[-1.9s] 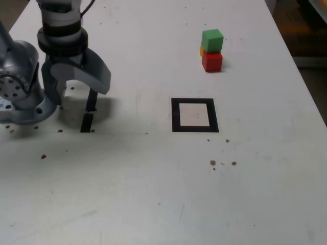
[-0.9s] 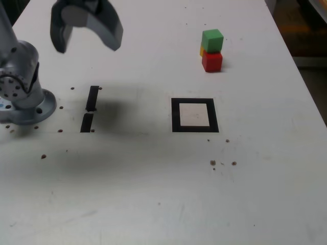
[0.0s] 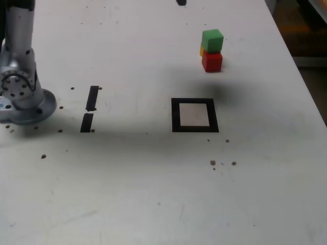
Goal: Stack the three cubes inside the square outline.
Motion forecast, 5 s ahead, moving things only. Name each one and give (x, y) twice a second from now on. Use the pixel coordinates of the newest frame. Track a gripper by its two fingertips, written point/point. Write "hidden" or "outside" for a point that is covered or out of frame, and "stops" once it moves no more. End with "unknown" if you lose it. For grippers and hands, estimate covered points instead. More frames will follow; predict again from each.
green cube: (213, 41) (213, 41) (213, 41) (213, 41) (213, 40) (189, 30) (166, 45) (159, 59) (159, 62) stops
gripper: outside (232, 28)/(193, 26) (226, 41)/(194, 38) (227, 51)/(201, 48) (214, 48)/(205, 47) (193, 34)/(183, 33) (158, 58)/(149, 57) (171, 65)/(148, 62) (181, 61)/(144, 55) (222, 35)/(183, 33) (227, 57)/(194, 54)

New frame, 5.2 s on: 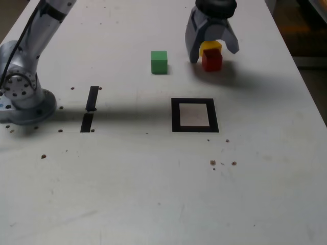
red cube: (212, 61) (212, 61) (211, 60) (204, 75) (198, 90) (195, 99) (196, 103) (196, 107) stops
gripper: (228, 62)/(196, 59) (221, 66)/(198, 64) (213, 67)/(202, 66) (203, 50)/(193, 49) (198, 96)/(187, 95) (196, 113)/(185, 112) (202, 112)/(184, 110) (222, 112)/(180, 106) (224, 56)/(182, 52) (227, 37)/(192, 35) (222, 51)/(192, 47)

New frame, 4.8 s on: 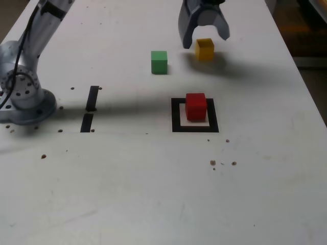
yellow cube: (205, 50) (205, 50) (207, 40) (209, 31) (207, 39) (199, 73) (194, 93) (197, 89) (200, 94) stops
gripper: (221, 48)/(190, 45) (220, 57)/(194, 54) (205, 59)/(195, 58) (204, 56)/(196, 54) (205, 51)/(194, 49) (192, 97)/(180, 95) (193, 103)/(182, 100) (196, 98)/(185, 96) (202, 104)/(189, 102) (225, 104)/(181, 96) (183, 57)/(140, 48)

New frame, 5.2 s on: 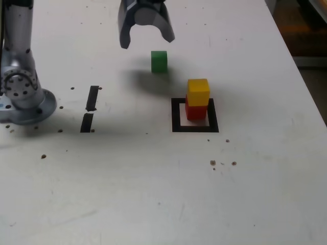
green cube: (159, 62) (159, 62) (159, 62) (165, 52) (171, 42) (178, 42) (185, 57) (193, 72) (197, 74) (200, 77) (201, 78)
gripper: (165, 52)/(126, 43) (173, 63)/(136, 56) (164, 69)/(142, 65) (161, 72)/(149, 70) (166, 38)/(156, 37) (180, 60)/(169, 59) (188, 75)/(177, 73) (191, 83)/(180, 80) (195, 84)/(185, 82) (203, 88)/(187, 85) (229, 94)/(183, 83)

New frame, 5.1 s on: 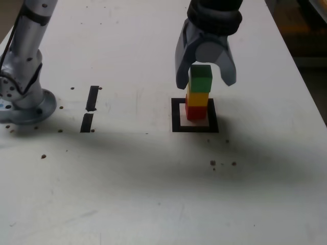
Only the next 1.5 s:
gripper: (229, 93)/(183, 82) (236, 41)/(181, 41) (156, 44)/(103, 39) (117, 94)/(70, 83)

